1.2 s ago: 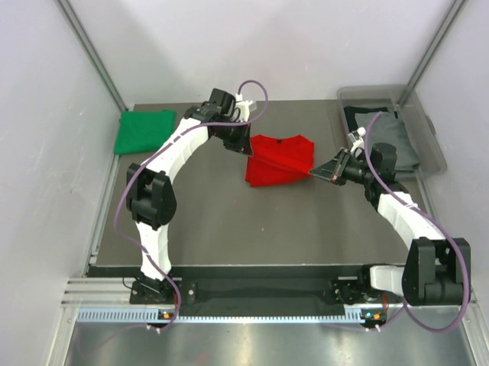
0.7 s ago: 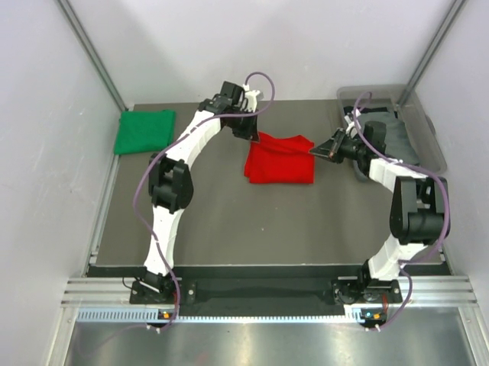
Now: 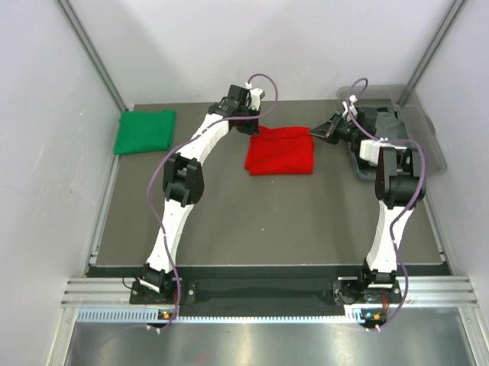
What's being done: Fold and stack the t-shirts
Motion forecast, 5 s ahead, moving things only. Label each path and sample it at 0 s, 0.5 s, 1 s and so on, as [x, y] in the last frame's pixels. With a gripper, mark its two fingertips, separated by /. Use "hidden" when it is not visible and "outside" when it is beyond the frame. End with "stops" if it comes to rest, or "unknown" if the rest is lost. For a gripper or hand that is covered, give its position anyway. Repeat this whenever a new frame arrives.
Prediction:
red t-shirt: [280, 151] [279, 152] [279, 152] [279, 152] [279, 153] [281, 155] [279, 157] [238, 151] [209, 145] [194, 136] [179, 127]
robot's left gripper: [257, 133]/[257, 133] [241, 123]/[256, 127] [233, 147]/[249, 146] [236, 155]/[249, 148] [255, 160]/[266, 153] [261, 163]/[267, 157] [266, 165]/[266, 165] [222, 159]/[222, 159] [190, 147]/[190, 147] [172, 132]/[172, 132] [160, 118]/[160, 118]
robot's right gripper: [309, 132]/[309, 132] [314, 121]/[316, 123] [290, 139]/[292, 140] [287, 148]/[288, 150] [288, 160]/[289, 162] [289, 165]/[290, 166] [292, 165]/[293, 166] [330, 153]/[332, 152] [331, 173]/[334, 172] [329, 182]/[332, 180] [332, 183]/[334, 182]

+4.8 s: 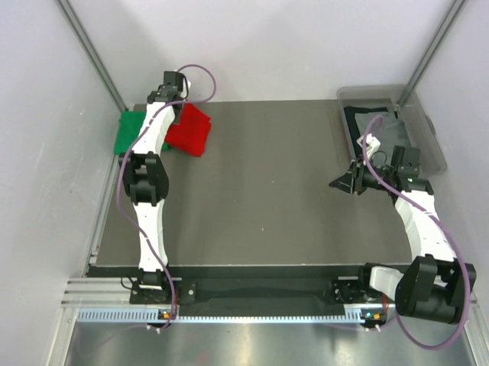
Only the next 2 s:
red t-shirt: [185, 130] [171, 123] [158, 117] [145, 119] [138, 124]
robot's left gripper: [164, 122]/[164, 122] [154, 115]/[154, 115] [144, 111]/[144, 111] [126, 113]/[126, 113] [123, 116]/[143, 124]

